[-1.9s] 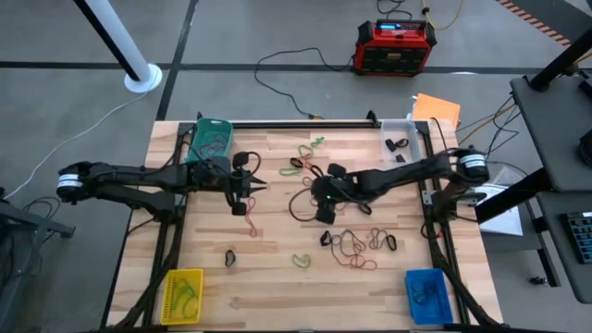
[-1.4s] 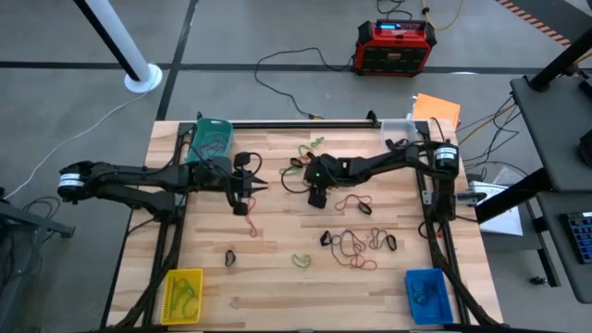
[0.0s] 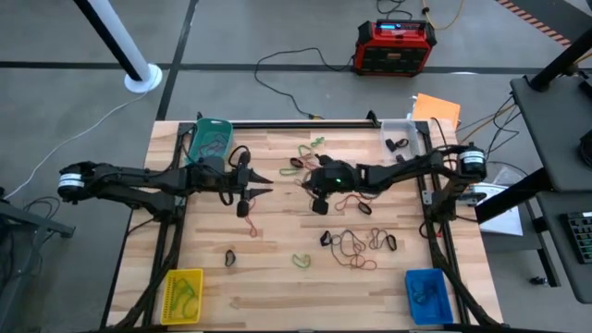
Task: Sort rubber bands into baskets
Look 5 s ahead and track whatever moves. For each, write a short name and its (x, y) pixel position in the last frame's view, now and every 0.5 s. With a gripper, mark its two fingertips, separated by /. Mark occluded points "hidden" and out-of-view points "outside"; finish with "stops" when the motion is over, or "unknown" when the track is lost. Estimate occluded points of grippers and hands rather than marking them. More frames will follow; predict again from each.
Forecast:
tan rubber band: (304, 186) (294, 191) (295, 198) (296, 198) (293, 199) (292, 204) (291, 203) (291, 205) (295, 206) (296, 208) (300, 212)
robot's left gripper: (273, 183)/(273, 189) (274, 185)/(274, 197) (292, 188)/(291, 201) (295, 200)/(294, 200) (294, 199)/(294, 199) (292, 196)/(292, 196) (291, 197)/(291, 197) (292, 200)/(292, 200) (298, 200)/(298, 200) (298, 200)/(297, 203) (294, 194)/(291, 207)
robot's right gripper: (301, 185)/(301, 185) (292, 187)/(292, 186) (287, 189)/(287, 189) (288, 188)/(288, 188) (292, 179)/(292, 177) (296, 184)/(299, 173) (293, 204)/(292, 188) (288, 210)/(285, 194) (283, 208)/(280, 195) (282, 202)/(282, 202) (288, 204)/(288, 204)

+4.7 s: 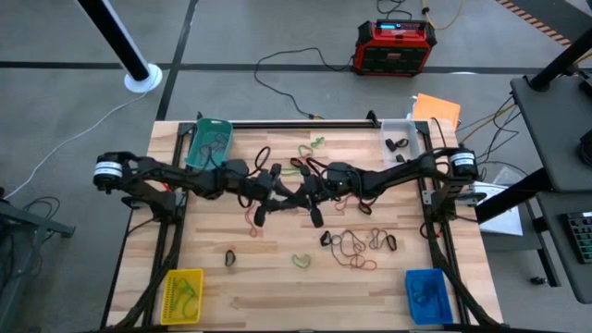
tan rubber band: (295, 209) (304, 214) (313, 218) hidden hidden hidden hidden (419, 290) stops
robot's left gripper: (298, 198)/(295, 206) (290, 189)/(289, 202) (286, 177)/(288, 190) (288, 175)/(289, 187) (288, 175)/(289, 187) (288, 175)/(289, 187) (288, 175)/(289, 187) (289, 177)/(290, 190) (287, 182)/(288, 194) (272, 201)/(271, 213) (271, 202)/(271, 215)
robot's right gripper: (284, 203)/(284, 203) (291, 204)/(291, 204) (315, 216)/(315, 216) (372, 261)/(372, 261) (423, 291)/(423, 291) (429, 289)/(429, 288) (426, 290)/(431, 287) (382, 265)/(386, 260) (358, 215)/(362, 210) (361, 209)/(367, 201) (364, 212)/(370, 203)

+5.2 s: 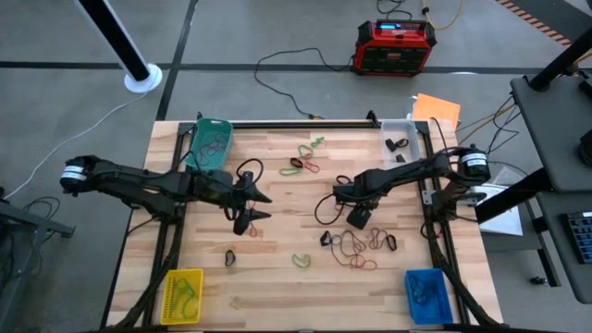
robot's left gripper: (271, 202)/(271, 215) (271, 201)/(271, 213) (273, 202)/(274, 214) (276, 201)/(276, 214) (276, 195)/(277, 208) (276, 194)/(277, 207) (276, 194)/(277, 207) (276, 194)/(277, 207) (276, 194)/(277, 207) (283, 197)/(285, 209) (290, 192)/(291, 205)
robot's right gripper: (362, 212)/(367, 204) (366, 211)/(366, 211) (367, 212)/(367, 212) (334, 185)/(334, 185) (368, 136)/(368, 136) (397, 133)/(397, 133) (396, 136)/(396, 136) (392, 136)/(396, 133) (381, 136)/(388, 132) (340, 164)/(344, 157) (335, 180)/(337, 172)

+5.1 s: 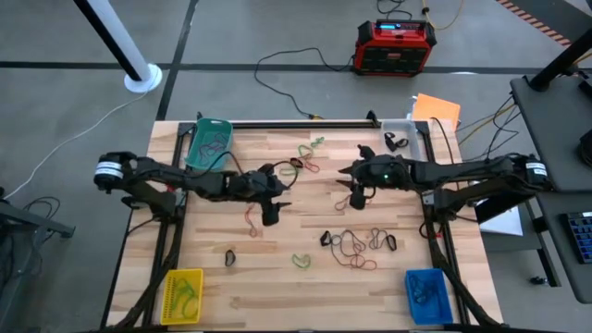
robot's left gripper: (290, 189)/(291, 202) (287, 166)/(290, 177) (289, 167)/(291, 177) (288, 174)/(288, 174) (288, 196)/(288, 196) (272, 225)/(272, 226) (215, 270)/(215, 270) (181, 282)/(181, 282) (181, 282)/(182, 284) (204, 277)/(205, 286) (228, 257)/(226, 266)
robot's right gripper: (336, 179)/(338, 172) (335, 183)/(337, 176) (335, 183)/(337, 176) (335, 182)/(337, 176) (334, 176)/(336, 171) (330, 159)/(331, 157) (331, 166)/(332, 165) (328, 167)/(329, 166) (327, 169)/(327, 168) (328, 177)/(328, 176) (332, 208)/(332, 207)

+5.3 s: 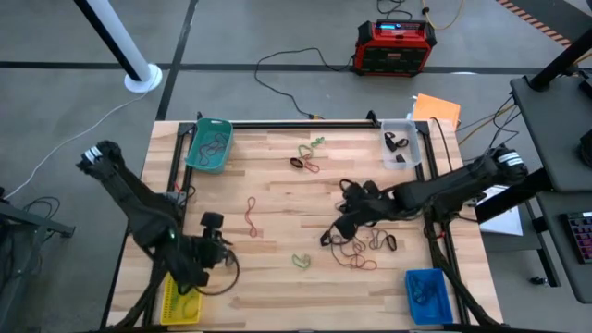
red rubber band: (352, 202) hidden (352, 202) (352, 202) (344, 201) (335, 200) (319, 203) (297, 209) (274, 215) (268, 218) (268, 217)
robot's left gripper: (232, 245)/(230, 254) (244, 210)/(245, 219) (246, 215)/(246, 224) (254, 211)/(254, 220) (255, 203)/(257, 212) (262, 216)/(262, 225) (271, 213)/(273, 222) (274, 207)/(277, 222) (270, 204)/(274, 219) (271, 209)/(273, 217) (272, 213)/(272, 213)
robot's right gripper: (339, 209)/(340, 208) (342, 202)/(342, 201) (348, 195)/(348, 193) (349, 198)/(349, 191) (348, 204)/(348, 200) (332, 201)/(332, 201) (308, 186)/(308, 186) (295, 197)/(295, 197) (272, 207)/(272, 207) (267, 206)/(267, 206) (268, 203)/(268, 201)

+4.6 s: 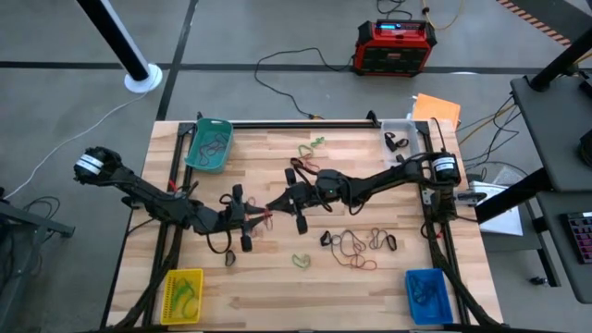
red rubber band: (268, 218) (267, 216) (265, 202) (253, 184) hidden hidden hidden hidden hidden (214, 146) (214, 146)
robot's left gripper: (272, 212)/(272, 214) (272, 213)/(272, 213) (268, 198)/(268, 198) (236, 165)/(236, 165) (209, 141)/(209, 141) (205, 137)/(206, 138) (202, 133)/(209, 137) (213, 137)/(221, 141) (224, 152)/(231, 157) (236, 177)/(242, 185) (246, 200)/(252, 207)
robot's right gripper: (267, 206)/(267, 206) (268, 202)/(268, 200) (276, 202)/(276, 195) (291, 193)/(292, 186) (292, 184)/(294, 176) (295, 178)/(297, 171) (297, 180)/(299, 173) (298, 182)/(300, 175) (307, 194)/(308, 189) (322, 204)/(323, 198) (326, 218)/(326, 213)

